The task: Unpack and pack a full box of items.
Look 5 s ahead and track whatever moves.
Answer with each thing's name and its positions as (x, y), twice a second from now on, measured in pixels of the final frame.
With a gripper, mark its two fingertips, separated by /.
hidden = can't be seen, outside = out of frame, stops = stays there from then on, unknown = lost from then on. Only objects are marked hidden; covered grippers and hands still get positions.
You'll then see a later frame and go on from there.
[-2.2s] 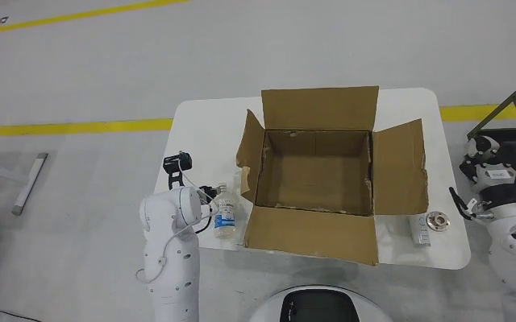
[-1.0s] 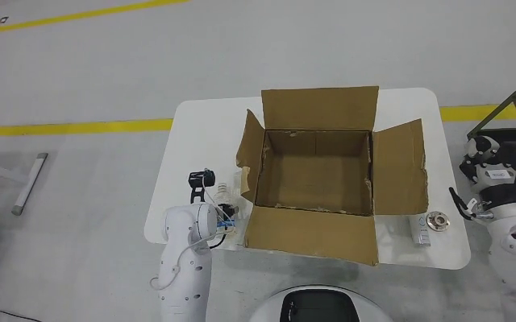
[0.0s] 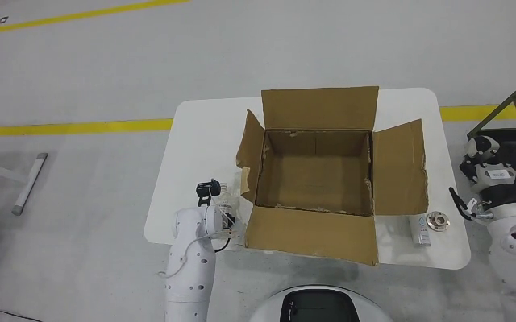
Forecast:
clear bottle with blue and white label: (226, 212) (195, 199) (226, 170) (256, 142) (293, 146) (301, 154) (306, 161) (309, 166) (307, 170) (304, 173) (311, 185)
robot's left gripper: (209, 223)/(236, 220) (186, 213)/(209, 206) (170, 153)/(195, 143) (230, 130)/(257, 127) (287, 165)/(315, 165) (292, 173)/(319, 173) (306, 175)/(334, 174) (299, 179)/(325, 179) (290, 188)/(315, 187) (287, 190)/(312, 189) (276, 187)/(322, 185)

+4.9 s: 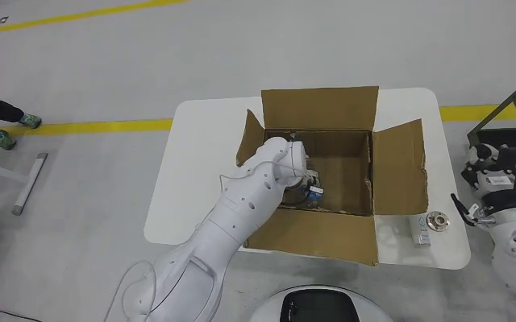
small white spray bottle: (418, 225) (418, 225) (418, 225) (418, 225) (418, 225) (418, 225) (418, 225) (418, 225) (418, 223) (452, 162) (383, 159)
robot's left gripper: (275, 189)/(319, 187) (283, 163)/(333, 164) (236, 148)/(289, 145) (192, 152)/(245, 140) (191, 158)/(242, 145) stops
robot's right gripper: (470, 147)/(470, 147) (472, 170)/(472, 170) (465, 196)/(465, 196) (452, 209)/(452, 209) (421, 222)/(442, 219) (398, 223)/(452, 218) (400, 224)/(429, 221) (400, 226)/(425, 223) (407, 223)/(419, 222) (440, 162)/(452, 163) (386, 148)/(395, 146)

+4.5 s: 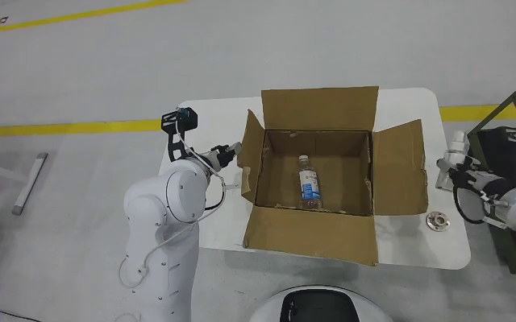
small white spray bottle: (452, 162) (383, 159) (323, 165) (297, 177) (286, 181) (276, 186) stops
robot's right gripper: (440, 162)/(452, 163) (386, 148)/(395, 146) (310, 168)/(319, 166) (289, 175)/(298, 174) (275, 178)/(294, 176) (344, 134)/(367, 129) (489, 161)/outside (469, 219)/(494, 214) (442, 220)/(464, 215) (432, 222)/(453, 216) (431, 223)/(452, 217)

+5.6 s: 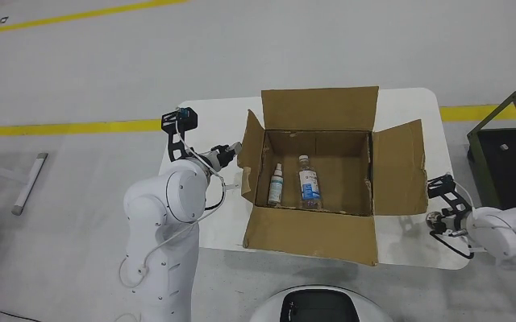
round metal flange: (437, 221) (431, 202) (451, 120) (350, 155) (342, 164) (334, 172) (327, 180) stops
robot's right gripper: (432, 223)/(446, 219) (432, 202)/(440, 200) (451, 119)/(456, 119) (346, 156)/(353, 153) (330, 168)/(337, 165) (321, 178)/(334, 172) (320, 141)/(330, 138) (499, 113)/(499, 113) (413, 149)/(414, 149) (350, 175)/(350, 175) (344, 178)/(344, 178)

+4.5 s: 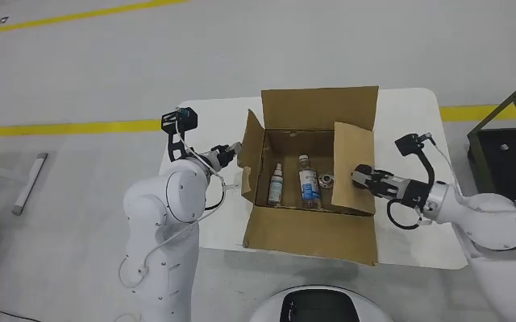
robot's left gripper: (191, 158)/(242, 145) (193, 159)/(242, 148) (198, 145)/(201, 144) (237, 161)/(237, 161) (285, 168)/(285, 168) (284, 173)/(285, 173) (226, 175)/(271, 173) (219, 177)/(266, 173) (182, 184)/(233, 199) (207, 222)/(252, 246) (231, 196)/(280, 224)
robot's right gripper: (350, 175)/(350, 175) (344, 178)/(344, 178) (394, 138)/(394, 138) (410, 113)/(410, 113) (376, 98)/(376, 99) (361, 98)/(361, 98) (345, 127)/(345, 127) (332, 155)/(332, 155) (333, 156)/(333, 156) (328, 156)/(328, 156) (335, 143)/(335, 143)

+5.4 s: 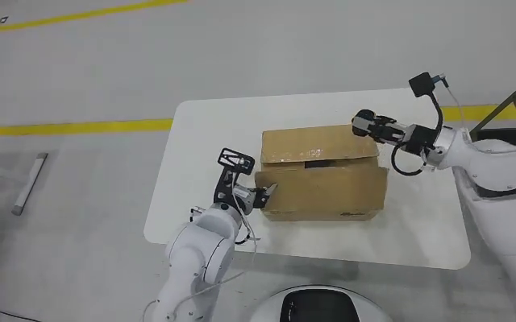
robot's left gripper: (227, 169)/(278, 188) (229, 170)/(277, 182) (223, 169)/(271, 180) (208, 171)/(258, 180) (203, 171)/(249, 183) (228, 165)/(270, 184) (230, 159)/(273, 176) (228, 149)/(274, 163) (229, 138)/(277, 152) (252, 125)/(302, 145) (290, 126)/(337, 154)
robot's right gripper: (350, 121)/(350, 121) (330, 146)/(331, 146) (322, 154)/(323, 154) (321, 152)/(321, 152) (324, 152)/(324, 152) (326, 151)/(326, 151) (320, 154)/(321, 154) (320, 153)/(321, 153) (320, 153)/(320, 153) (343, 130)/(343, 130) (410, 128)/(410, 128)

